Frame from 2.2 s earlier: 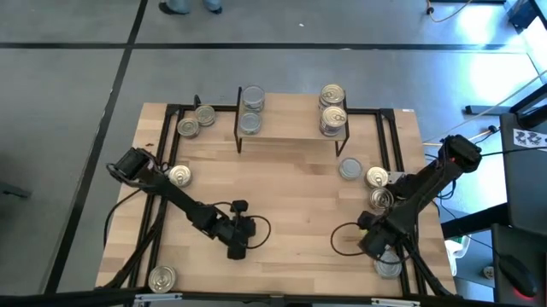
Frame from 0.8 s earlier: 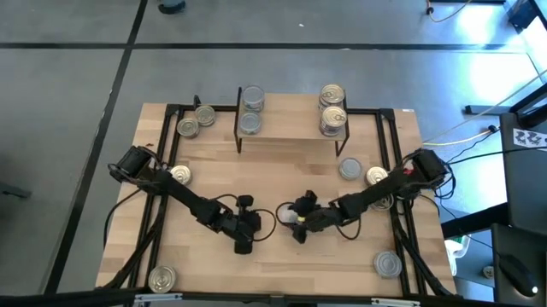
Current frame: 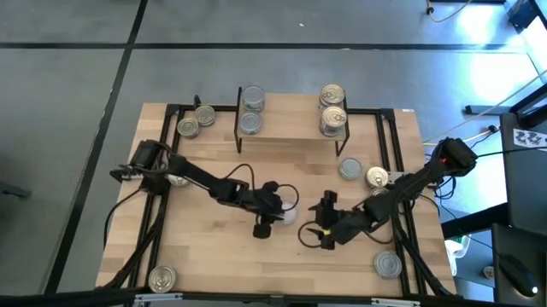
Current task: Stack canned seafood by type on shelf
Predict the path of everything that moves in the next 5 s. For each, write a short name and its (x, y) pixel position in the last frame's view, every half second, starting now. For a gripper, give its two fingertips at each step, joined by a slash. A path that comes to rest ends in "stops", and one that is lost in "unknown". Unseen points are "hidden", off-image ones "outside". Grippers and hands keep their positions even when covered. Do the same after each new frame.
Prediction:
flat silver can: (286, 212) (286, 211) (285, 206) (285, 206) (285, 205) (285, 201) (288, 198) (281, 169) (267, 141) (251, 123) (250, 121)
robot's left gripper: (285, 213)/(284, 219) (285, 209)/(283, 214) (282, 204)/(281, 209) (282, 201)/(282, 206) (282, 201)/(282, 206) (282, 200)/(282, 205) (281, 197)/(280, 202) (263, 180)/(263, 186) (240, 175)/(241, 181) (236, 177)/(237, 183) (236, 177)/(237, 183)
robot's right gripper: (307, 229)/(309, 211) (305, 232)/(306, 215) (293, 228)/(293, 211) (293, 219)/(289, 206) (294, 211)/(289, 201) (291, 207)/(287, 200) (291, 204)/(289, 199) (290, 181)/(290, 175) (272, 145)/(272, 138) (254, 124)/(254, 118) (254, 127)/(253, 117)

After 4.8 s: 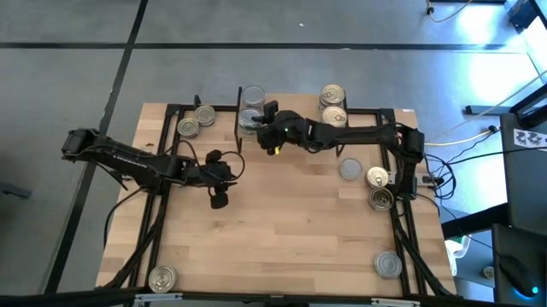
robot's left gripper: (236, 177)/(237, 183) (236, 177)/(237, 183) (236, 177)/(237, 183) (236, 177)/(237, 183) (236, 177)/(237, 183) (236, 177)/(237, 183) (231, 181)/(231, 186) (226, 184)/(228, 189) (244, 185)/(246, 197) (256, 192)/(258, 204) (256, 195)/(257, 207)
robot's right gripper: (254, 125)/(254, 118) (254, 131)/(253, 113) (253, 129)/(255, 110) (255, 127)/(259, 108) (257, 125)/(263, 106) (260, 124)/(264, 109) (261, 152)/(260, 137) (259, 203)/(256, 191) (264, 208)/(261, 196) (301, 201)/(299, 189) (340, 165)/(347, 155)

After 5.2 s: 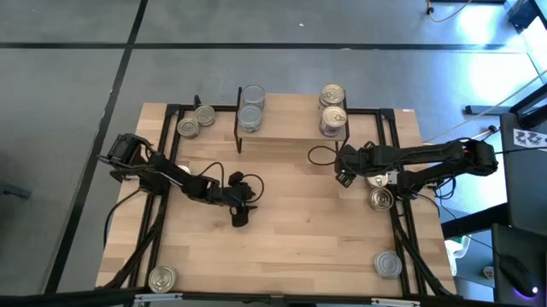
flat silver can: hidden hidden hidden (282, 203) (279, 203) (275, 204) (272, 204) (271, 203) stops
robot's left gripper: (256, 195)/(258, 207) (256, 195)/(258, 206) (255, 200)/(256, 212) (262, 201)/(263, 213) (269, 197)/(270, 210) (269, 196)/(269, 209) (268, 197)/(268, 209) (264, 196)/(265, 207) stops
robot's right gripper: (346, 167)/(353, 158) (340, 175)/(347, 167) (309, 192)/(313, 182) (291, 204)/(293, 193) (269, 207)/(270, 195) (287, 209)/(287, 197) (287, 210)/(287, 198) (283, 215)/(281, 203) (276, 219)/(272, 206) (279, 211)/(274, 196) (276, 207)/(271, 196)

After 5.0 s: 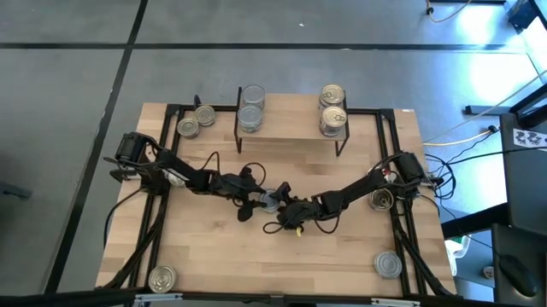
flat silver can: (269, 200) (270, 195) (271, 190) (273, 160) (277, 126) (279, 111) (278, 103) (277, 105) stops
robot's left gripper: (264, 194)/(265, 205) (265, 193)/(265, 204) (252, 187)/(254, 198) (229, 186)/(233, 197) stops
robot's right gripper: (276, 207)/(271, 196) (274, 205)/(271, 199) (274, 199)/(272, 193) (274, 164)/(274, 158) (278, 131)/(280, 124) (281, 116)/(283, 110) (280, 109)/(283, 103) (280, 110)/(283, 103) (278, 114)/(282, 103) stops

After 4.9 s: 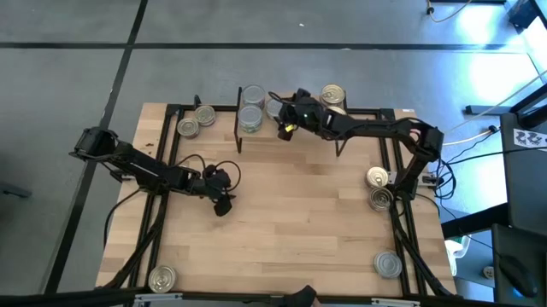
robot's left gripper: (231, 187)/(235, 197) (231, 187)/(235, 197) (231, 186)/(235, 197) (232, 186)/(236, 196) (232, 186)/(235, 196) (238, 189)/(240, 200) (245, 195)/(245, 207) (252, 204)/(252, 216) stops
robot's right gripper: (274, 117)/(282, 100) (278, 122)/(284, 105) (281, 125)/(290, 110) (278, 119)/(287, 105) (281, 125)/(289, 108) (284, 184)/(283, 165) (304, 212)/(305, 193) (347, 249)/(354, 232) (385, 267)/(394, 257) (380, 268)/(385, 262) (345, 254)/(349, 247)

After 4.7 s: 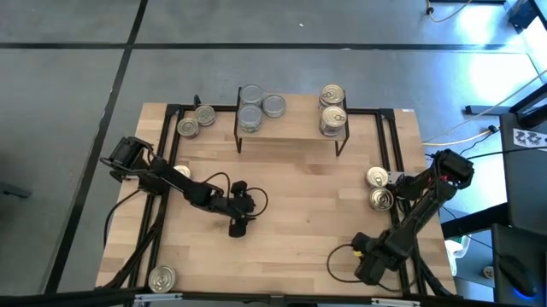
flat silver can: hidden hidden (303, 214) (280, 208) stops
robot's left gripper: (255, 207)/(255, 219) (255, 206)/(255, 219) (259, 207)/(258, 220) (260, 207)/(259, 220) (277, 205)/(276, 219) (277, 204)/(275, 217) (279, 201)/(275, 213) (280, 202)/(276, 214) (276, 199)/(274, 210) stops
robot's right gripper: (367, 264)/(372, 258) (331, 243)/(336, 237) (302, 216)/(307, 210) (277, 211)/(280, 204) (281, 214)/(283, 205) (278, 218)/(280, 206) (291, 229)/(293, 211) (290, 229)/(292, 211) (286, 227)/(284, 210) (287, 220)/(283, 205) (287, 214)/(283, 200)

